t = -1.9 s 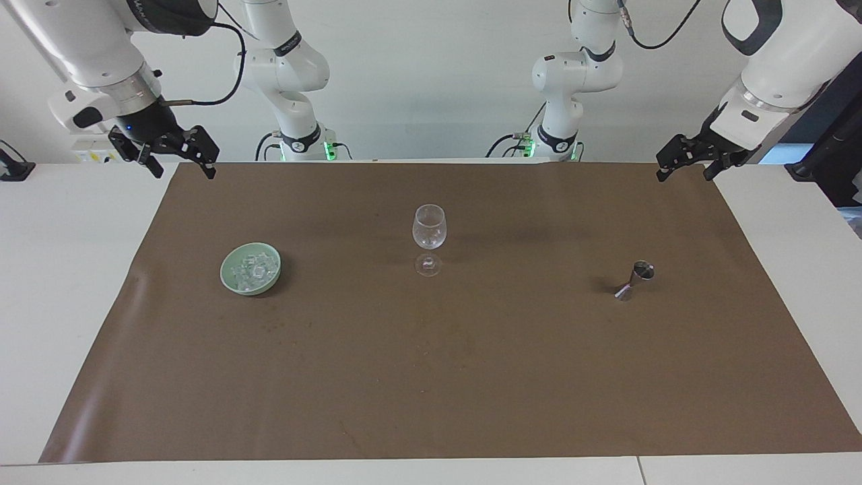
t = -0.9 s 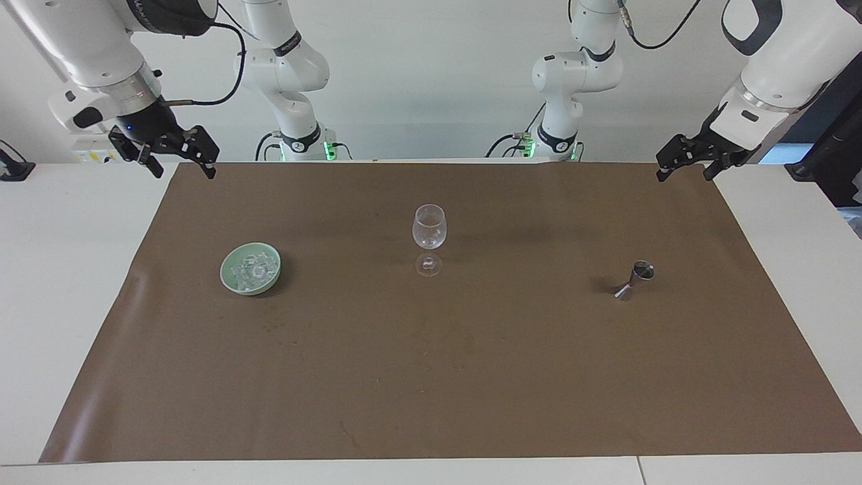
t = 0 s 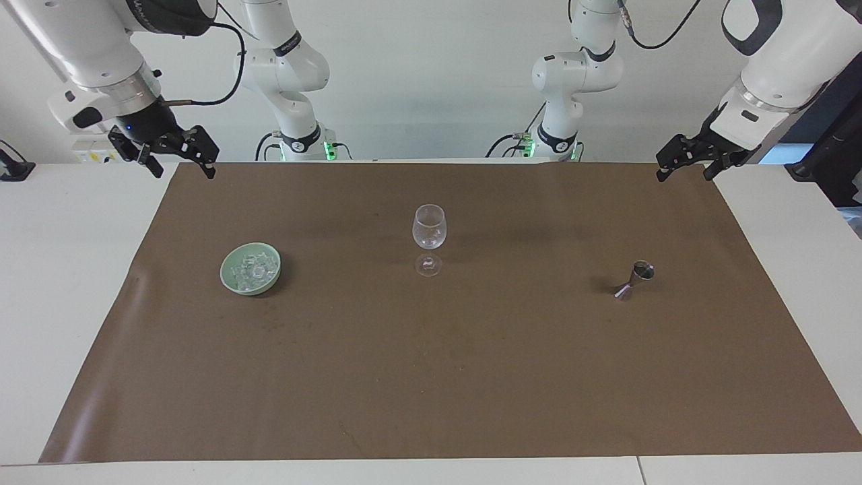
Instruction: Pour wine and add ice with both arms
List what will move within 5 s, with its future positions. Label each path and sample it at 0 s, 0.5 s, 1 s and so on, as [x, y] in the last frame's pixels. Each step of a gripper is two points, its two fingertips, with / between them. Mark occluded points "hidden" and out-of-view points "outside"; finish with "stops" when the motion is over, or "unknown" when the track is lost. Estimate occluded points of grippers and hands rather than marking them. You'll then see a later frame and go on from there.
robot's left gripper: [663, 178]/[707, 176] [663, 178]/[707, 176] [665, 178]/[708, 176] [666, 179]/[709, 177] [661, 226]/[703, 224] [680, 277]/[691, 251] [694, 303]/[680, 266] [690, 314]/[672, 278] [670, 304]/[651, 272] [662, 291]/[640, 260] [659, 297]/[636, 266]

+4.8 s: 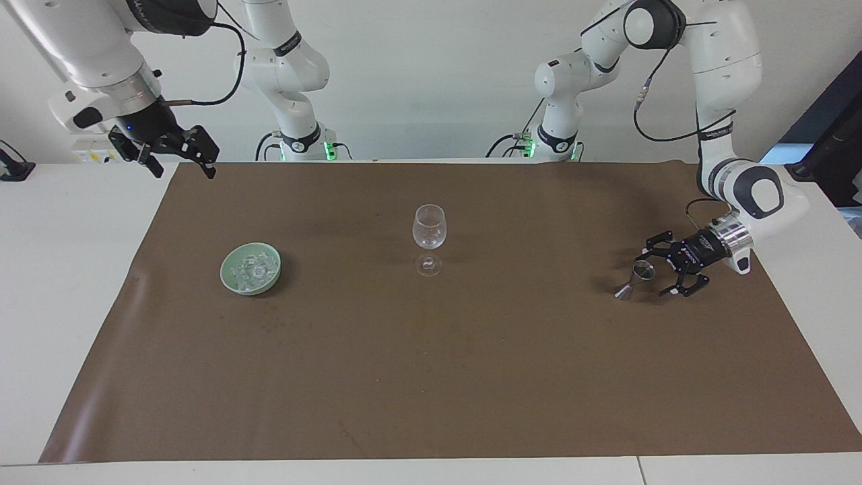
metal jigger: [634, 280] [634, 280] [634, 280] [634, 280] [634, 280] [630, 278] [621, 250] [561, 228] [503, 215] [470, 215] [464, 220]
robot's left gripper: [660, 294]/[637, 264] [650, 299]/[627, 268] [647, 301]/[624, 270] [640, 300]/[619, 271] [632, 295]/[621, 280] [627, 288]/[622, 281] [619, 262]/[615, 255] [555, 232]/[553, 224] [498, 228]/[497, 220] [467, 227]/[467, 219] [464, 231]/[464, 224]

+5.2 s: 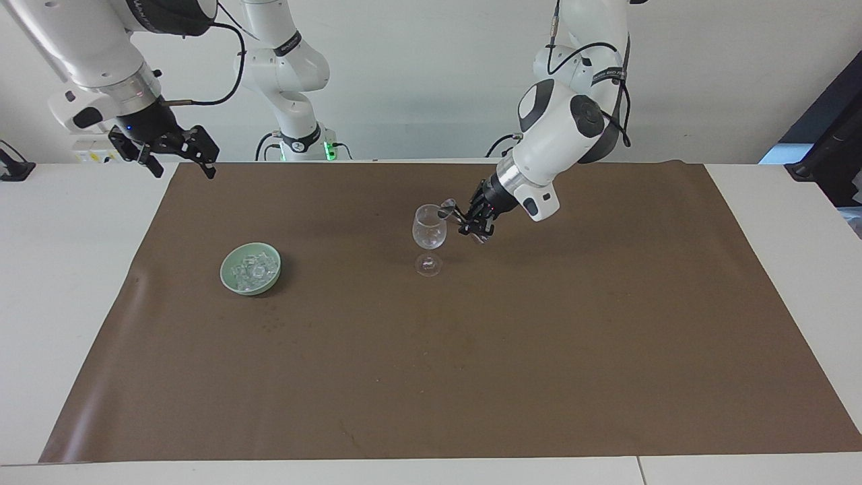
metal jigger: [465, 222] [467, 224] [466, 222] [463, 219] [461, 215] [462, 213] [463, 212] [487, 219] [539, 236] [585, 256] [618, 274]
robot's left gripper: [462, 233]/[463, 225] [466, 235]/[467, 228] [467, 233]/[468, 226] [464, 230]/[466, 223] [463, 227]/[465, 221] [465, 223]/[467, 217] [461, 219]/[463, 213] [481, 230]/[481, 223] [541, 248]/[540, 240] [597, 274]/[592, 266] [613, 288]/[608, 281]
robot's right gripper: [161, 174]/[210, 175] [161, 174]/[210, 175] [161, 174]/[210, 175] [161, 174]/[210, 175] [161, 174]/[210, 175] [161, 174]/[210, 175] [159, 174]/[207, 175] [159, 174]/[207, 175] [174, 200]/[221, 199] [201, 236]/[241, 234] [221, 264]/[258, 260]

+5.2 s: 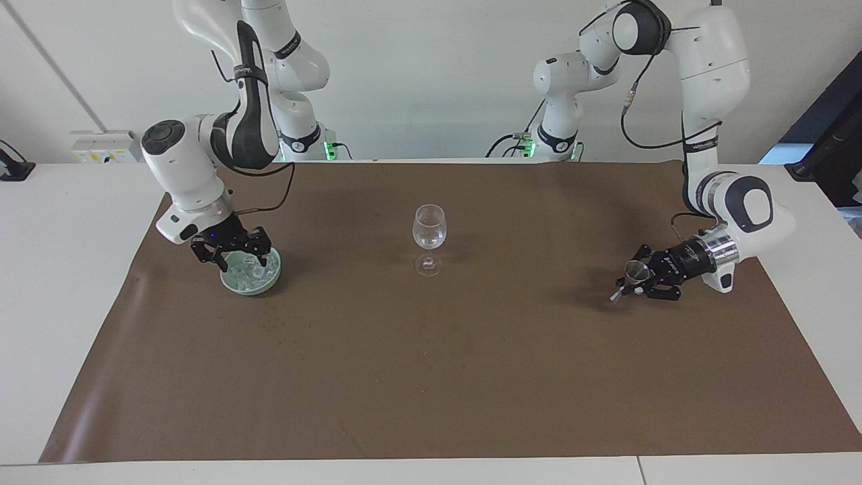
robot's left gripper: [623, 293]/[618, 285] [633, 298]/[628, 290] [626, 294]/[621, 287] [622, 292]/[617, 285] [634, 300]/[616, 273] [657, 299]/[642, 269] [709, 302]/[695, 272] [721, 283]/[716, 254] [703, 261]/[720, 241] [689, 234]/[728, 227] [677, 188]/[723, 189]
robot's right gripper: [226, 270]/[262, 265] [233, 272]/[263, 265] [238, 274]/[264, 267] [241, 275]/[266, 269] [243, 274]/[265, 269] [244, 274]/[265, 269] [251, 275]/[270, 270] stops

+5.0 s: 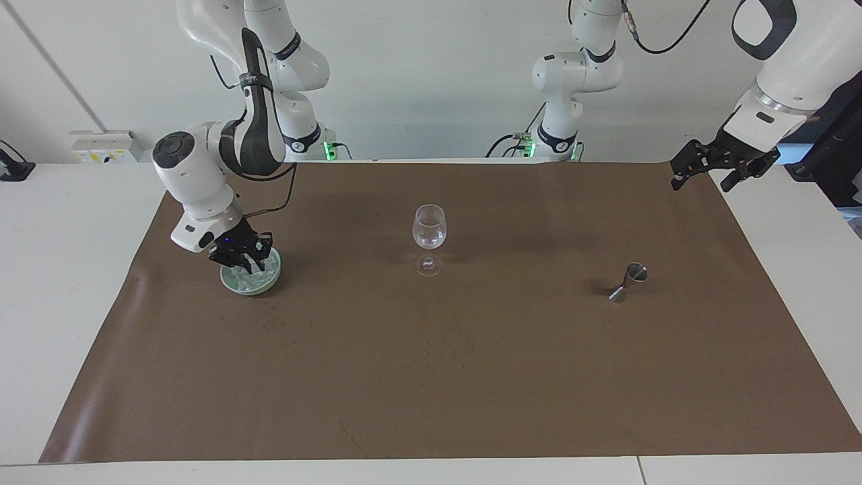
clear ice cube: [256, 271] [283, 241] [356, 208] [420, 206] [433, 215] [430, 228] [430, 239] stops
robot's right gripper: [252, 272]/[261, 269] [263, 243]/[274, 240] [355, 205]/[366, 203] [423, 205]/[434, 204] [430, 219]/[439, 217] [426, 216]/[437, 215] [420, 211]/[436, 210] [320, 198]/[354, 199] [206, 177]/[256, 181] [176, 169]/[224, 172] [168, 165]/[216, 166]

